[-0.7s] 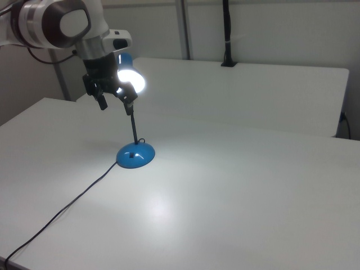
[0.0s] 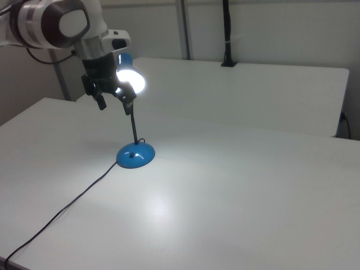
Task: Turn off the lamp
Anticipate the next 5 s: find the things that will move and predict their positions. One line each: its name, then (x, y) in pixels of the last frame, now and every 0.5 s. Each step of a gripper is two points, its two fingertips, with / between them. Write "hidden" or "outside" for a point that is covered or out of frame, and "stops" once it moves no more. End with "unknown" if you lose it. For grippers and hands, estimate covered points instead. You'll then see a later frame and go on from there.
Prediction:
gripper: (129, 113)/(106, 109) (133, 119)/(106, 118) (133, 134)/(120, 134) (129, 146)/(129, 146) (131, 151)/(131, 151) (132, 155)/(132, 155) (132, 156)/(132, 156) (132, 156)/(132, 156) (132, 159)/(132, 159) (132, 170)/(131, 170) (119, 164)/(114, 164)

